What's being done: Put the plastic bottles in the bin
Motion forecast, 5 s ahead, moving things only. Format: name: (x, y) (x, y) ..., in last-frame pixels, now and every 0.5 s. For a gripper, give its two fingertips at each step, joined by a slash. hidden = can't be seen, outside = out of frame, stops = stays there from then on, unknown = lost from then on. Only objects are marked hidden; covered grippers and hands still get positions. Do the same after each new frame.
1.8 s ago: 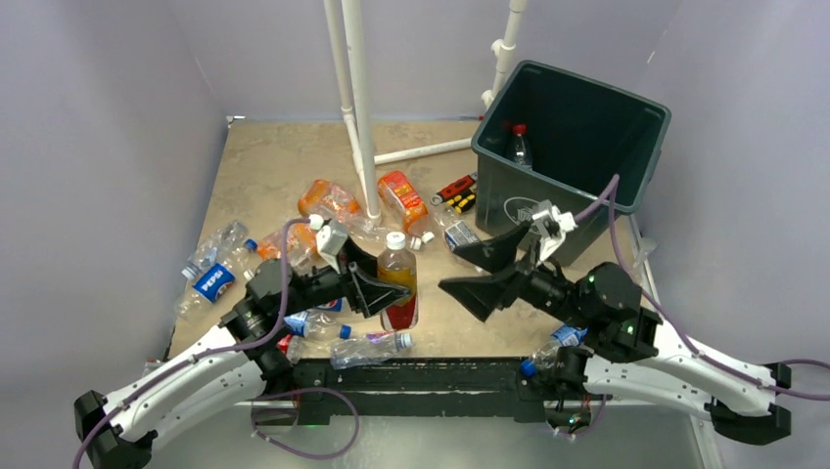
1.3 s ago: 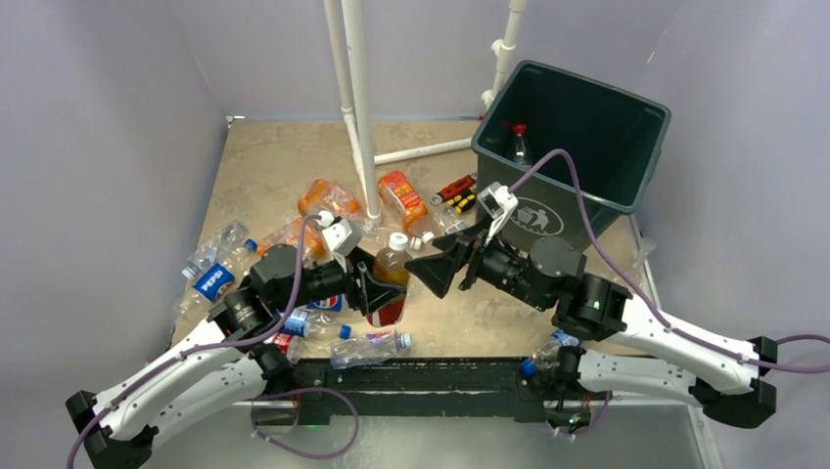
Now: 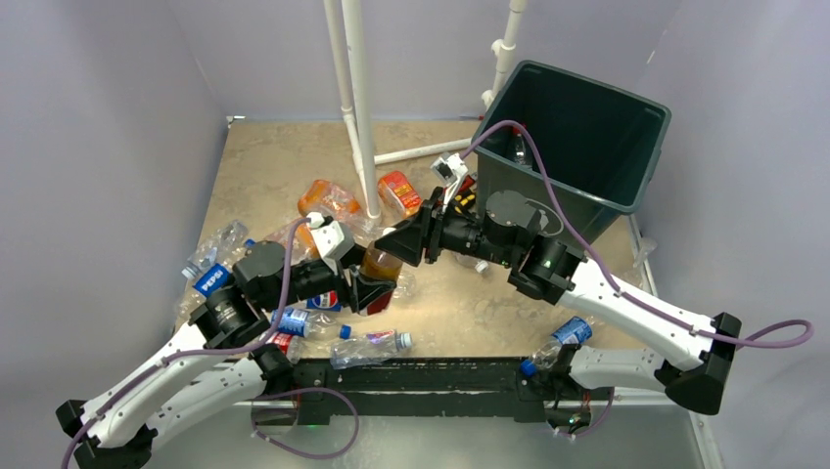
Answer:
amber bottle with red label: (380, 273) (376, 272) (404, 208) (562, 115) (545, 106) (530, 132) (519, 156) (517, 162) stops
robot's left gripper: (383, 257)/(395, 281) (367, 245)/(390, 279) (276, 230)/(306, 248) (293, 238)/(322, 241) (293, 243)/(320, 238) (268, 254)/(297, 236) (257, 264)/(287, 238) (267, 270)/(298, 245) (269, 280)/(299, 251) (299, 276)/(332, 256) (336, 279)/(365, 269)
robot's right gripper: (377, 240)/(386, 231) (375, 237)/(382, 229) (423, 177)/(434, 168) (591, 85)/(611, 88) (556, 53)/(576, 58) (541, 97)/(556, 102) (526, 91)/(570, 105) (446, 194)/(467, 162) (414, 267)/(429, 234) (398, 282)/(428, 264) (419, 253)/(449, 249)

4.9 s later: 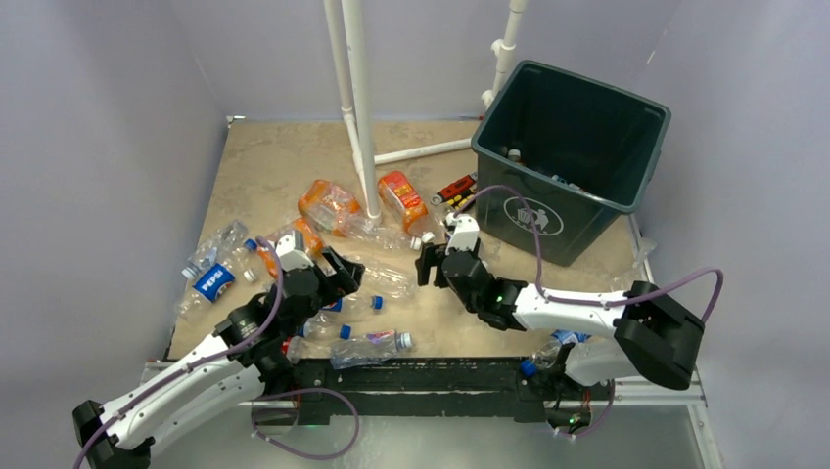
wide bottle with orange label: (405, 205) (404, 204) (402, 202) (402, 200) (404, 199) (402, 211) (390, 254) (385, 289) (392, 290) (399, 299) (406, 303)
robot's left gripper: (332, 277)/(362, 266) (344, 279)/(372, 269) (347, 281)/(374, 273) (346, 283)/(373, 274) (346, 283)/(373, 274) (332, 266)/(361, 257) (318, 226)/(351, 233) (371, 216)/(394, 258) (380, 241)/(390, 287) (393, 257)/(396, 302) (406, 273)/(405, 310)
robot's right gripper: (418, 260)/(448, 255) (413, 238)/(439, 234) (418, 240)/(439, 236) (416, 230)/(429, 227) (410, 230)/(422, 227) (425, 245)/(437, 240) (421, 275)/(430, 265) (428, 299)/(434, 287) (443, 301)/(448, 288) (448, 308)/(452, 294) (442, 303)/(445, 288)

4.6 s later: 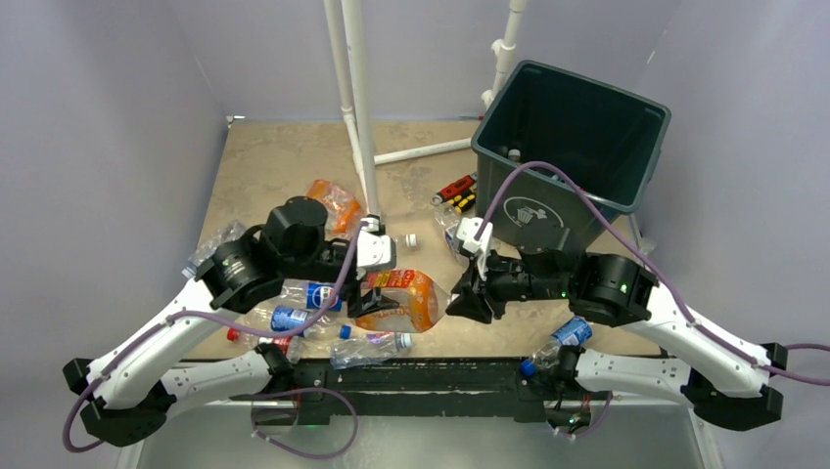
wide bottle with orange label: (399, 301) (407, 304) (414, 307) (427, 305) (424, 289) (423, 293) (424, 291) (417, 288) stops
robot's left gripper: (397, 259)/(399, 304) (407, 278)/(406, 311) (411, 285)/(411, 309) (416, 284)/(421, 308) (402, 276)/(418, 293) (402, 252)/(423, 269) (375, 239)/(398, 251) (345, 237)/(373, 242) (332, 239)/(360, 243) (333, 242)/(363, 247) (377, 239)/(407, 261)
robot's right gripper: (447, 308)/(451, 294) (440, 300)/(444, 286) (437, 292)/(442, 278) (428, 277)/(434, 264) (431, 270)/(440, 262) (435, 272)/(445, 264) (442, 270)/(452, 263) (426, 265)/(436, 258) (405, 272)/(421, 261) (413, 273)/(448, 253) (438, 299)/(466, 280)

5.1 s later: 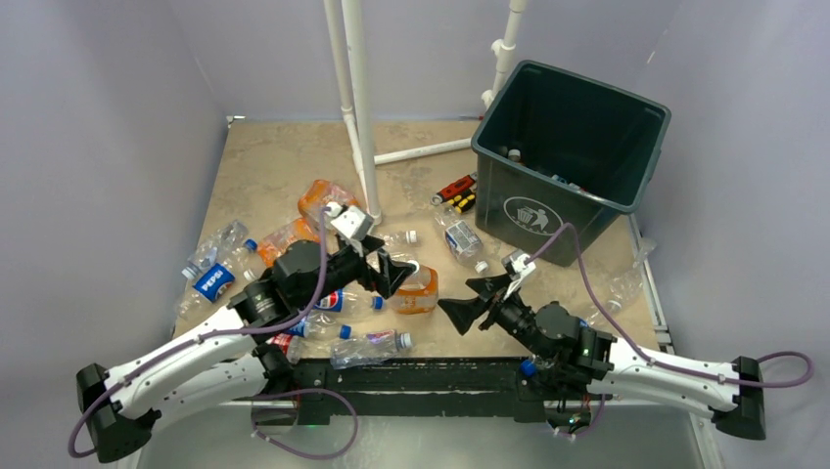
wide bottle with orange label: (414, 288) (414, 288) (414, 288) (414, 281) (413, 274) (409, 280) (410, 269) (434, 242) (485, 192) hidden hidden
robot's left gripper: (386, 241)/(414, 265) (407, 253)/(426, 271) (415, 257)/(424, 266) (407, 233)/(417, 242) (393, 248)/(398, 263) (395, 238)/(399, 254) (395, 226)/(400, 240) (385, 211)/(398, 248) (270, 214)/(288, 245) (336, 232)/(362, 244) (294, 245)/(323, 233)
robot's right gripper: (439, 301)/(464, 282) (441, 306)/(463, 286) (441, 307)/(463, 286) (435, 310)/(456, 282) (442, 299)/(458, 257) (420, 305)/(434, 255) (404, 289)/(423, 243) (400, 277)/(412, 250) (492, 146)/(521, 135) (558, 76)/(586, 83) (541, 73)/(586, 85)

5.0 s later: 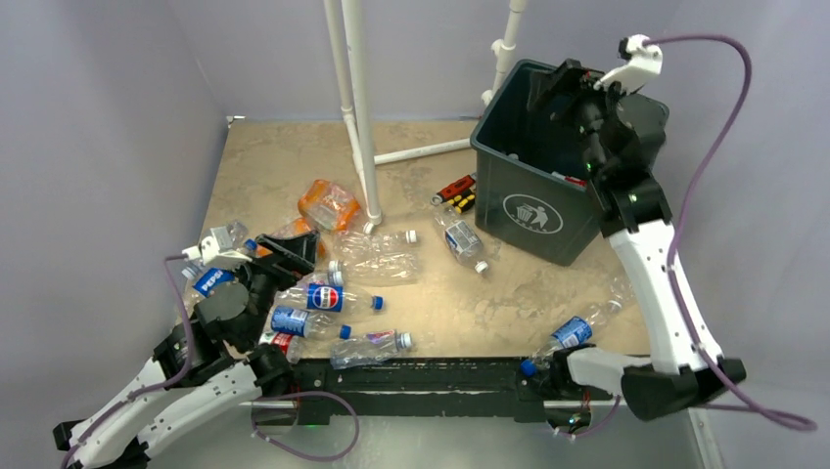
clear bottle with purple label: (371, 347) (371, 347) (371, 347) (371, 347) (371, 347) (371, 347) (371, 347) (371, 347) (370, 335) (370, 318) (382, 304)
robot's left gripper: (289, 246)/(317, 231) (281, 268)/(309, 244) (282, 278)/(313, 253) (296, 274)/(328, 251) (295, 273)/(326, 253) (300, 278)/(331, 259) (312, 285)/(342, 268) (318, 285)/(348, 269) (319, 285)/(348, 269) (313, 283)/(344, 268) (339, 222)/(374, 240)
robot's right gripper: (535, 72)/(580, 81) (402, 226)/(421, 186) (377, 298)/(404, 272) (383, 293)/(409, 269) (388, 301)/(412, 279) (393, 305)/(419, 286) (405, 349)/(421, 328) (401, 354)/(416, 339) (398, 348)/(407, 340) (401, 330)/(408, 324) (408, 291)/(417, 280)

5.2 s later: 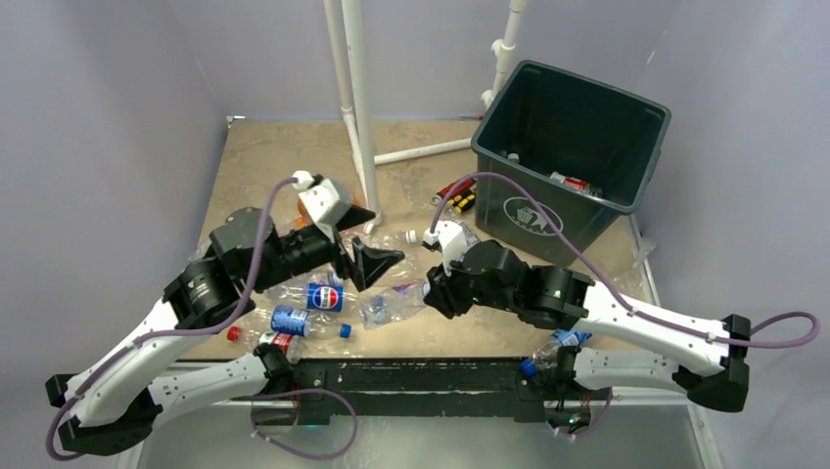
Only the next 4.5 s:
clear bottle with purple label: (394, 303) (405, 294) (411, 288) (411, 284) (402, 277) (403, 270) (402, 264) (403, 264) (425, 239) (538, 139)
robot's left gripper: (378, 215)/(403, 253) (401, 266)/(409, 309) (411, 277)/(415, 321) (416, 294)/(417, 309) (422, 287)/(422, 305) (428, 284)/(426, 301) (426, 285)/(425, 301) (426, 285)/(425, 301) (397, 250)/(408, 282) (317, 233)/(338, 242)
robot's right gripper: (426, 297)/(436, 286) (441, 286)/(449, 271) (438, 282)/(445, 266) (434, 284)/(440, 267) (456, 295)/(467, 249) (422, 269)/(433, 227) (401, 250)/(412, 218) (389, 247)/(399, 223) (419, 205)/(429, 190) (624, 90)/(645, 95)

